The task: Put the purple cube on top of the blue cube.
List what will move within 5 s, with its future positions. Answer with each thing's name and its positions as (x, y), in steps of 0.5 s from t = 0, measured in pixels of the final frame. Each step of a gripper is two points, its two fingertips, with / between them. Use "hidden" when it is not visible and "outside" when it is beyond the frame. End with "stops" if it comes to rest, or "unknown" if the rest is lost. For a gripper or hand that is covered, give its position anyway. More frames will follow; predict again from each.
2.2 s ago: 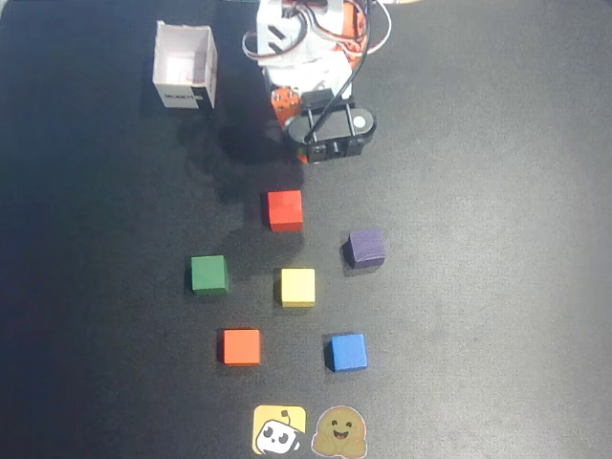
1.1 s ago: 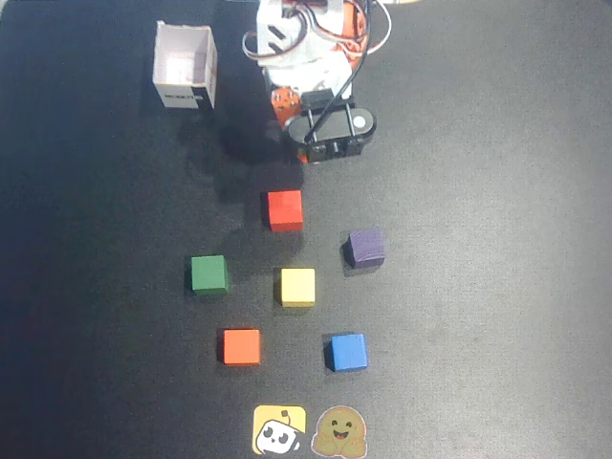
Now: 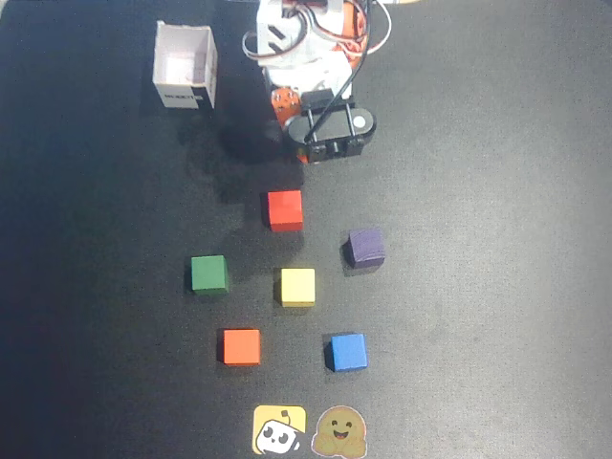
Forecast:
purple cube: (366, 248) (366, 248) (366, 248) (366, 248) (366, 248) (366, 248) (366, 248) (366, 248) (369, 247) (361, 249) (351, 252)
gripper: (305, 171)/(305, 170) (305, 171)/(305, 170) (305, 171)/(305, 170) (305, 171)/(305, 170) (315, 178)/(312, 168) (344, 210)/(339, 194) (378, 241)/(371, 223) (381, 247)/(372, 224) (390, 257)/(382, 234) (391, 266)/(386, 250) (366, 263)/(363, 245)

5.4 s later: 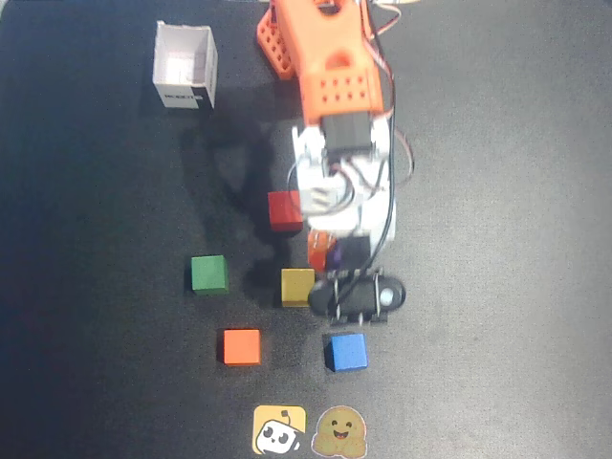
purple cube: (342, 254) (344, 293) (346, 317) (347, 336) (350, 348) stops
gripper: (357, 280)/(356, 262) (358, 321)/(357, 301) (357, 349)/(356, 329) (359, 367)/(358, 347) (366, 369)/(365, 349) (366, 375)/(365, 356) (368, 378)/(368, 359) (368, 378)/(368, 355) (369, 374)/(370, 349) (368, 365)/(369, 341) (372, 353)/(373, 329)

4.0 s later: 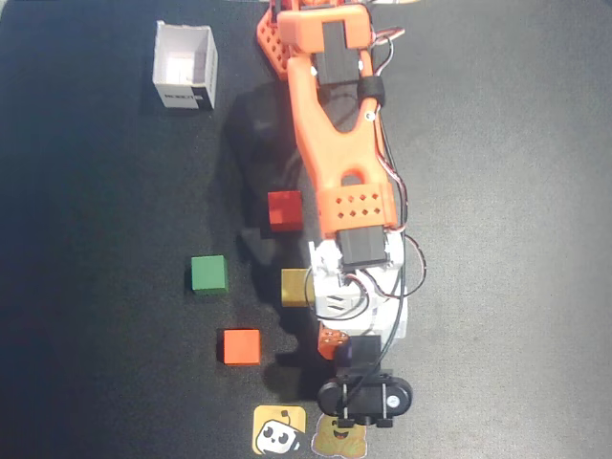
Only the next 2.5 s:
gripper: (369, 374)/(370, 349) (368, 365)/(369, 341) (372, 353)/(373, 329) (334, 277)/(334, 275) (318, 189)/(318, 189) (320, 173)/(320, 172)

